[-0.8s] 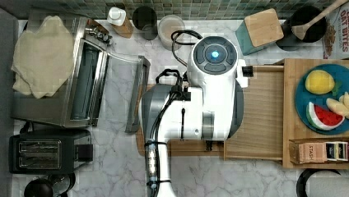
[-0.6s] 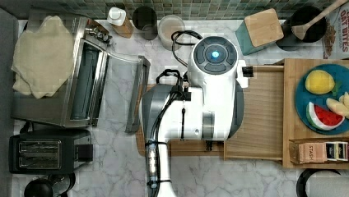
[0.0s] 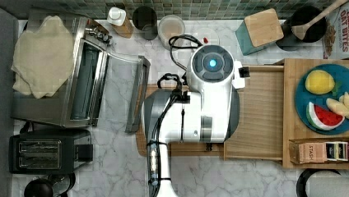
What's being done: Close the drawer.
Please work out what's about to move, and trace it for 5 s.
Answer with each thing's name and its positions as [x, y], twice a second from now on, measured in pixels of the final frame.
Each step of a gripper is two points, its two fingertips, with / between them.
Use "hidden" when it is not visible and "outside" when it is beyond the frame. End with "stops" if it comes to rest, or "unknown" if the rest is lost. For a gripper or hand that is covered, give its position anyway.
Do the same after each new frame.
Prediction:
wooden drawer with black handle: [257, 112] [257, 112] [257, 112] [257, 112] [257, 112] [258, 112] [263, 112] [282, 112] [309, 112] [312, 112] [315, 112]
gripper: [204, 93]/[199, 90] [200, 102]/[195, 100] [190, 106]/[186, 105] [193, 101]/[188, 101] [195, 107]/[190, 107] [204, 107]/[200, 107] [213, 110]/[209, 110] [230, 110]/[225, 111] [259, 111]/[254, 112] [266, 111]/[261, 111] [266, 111]/[261, 111]

